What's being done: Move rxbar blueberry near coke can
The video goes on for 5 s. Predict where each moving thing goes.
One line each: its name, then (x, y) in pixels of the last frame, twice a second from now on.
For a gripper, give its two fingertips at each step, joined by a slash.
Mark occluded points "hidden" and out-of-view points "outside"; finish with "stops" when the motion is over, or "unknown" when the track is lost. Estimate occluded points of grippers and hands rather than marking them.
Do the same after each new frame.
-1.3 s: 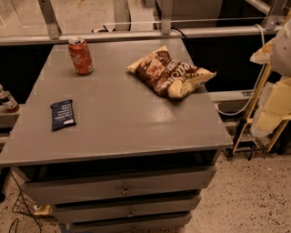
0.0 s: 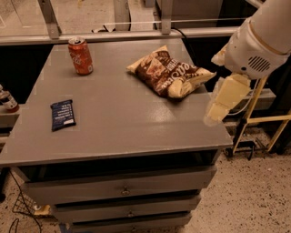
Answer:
robot gripper: (210, 123)/(209, 115) (180, 123)/(183, 114) (136, 121)/(142, 111) (111, 129)/(120, 116) (85, 138)/(97, 122) (57, 145)/(77, 122) (44, 143)/(71, 119) (39, 136)/(73, 114) (46, 127)/(71, 111) (54, 121)/(69, 111) (61, 117)/(72, 109)

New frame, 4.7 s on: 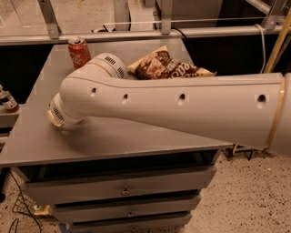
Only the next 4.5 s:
blue rxbar blueberry bar: (62, 113) hidden hidden hidden hidden (90, 83) (94, 82) stops
robot gripper: (56, 119)/(68, 111) (63, 115)/(74, 108) (83, 101)/(94, 95) (84, 100)/(95, 93) (83, 95)/(94, 89) (85, 90)/(96, 83) (89, 87)/(100, 80) (90, 86)/(101, 79) (90, 86)/(101, 78) (83, 87)/(108, 76)

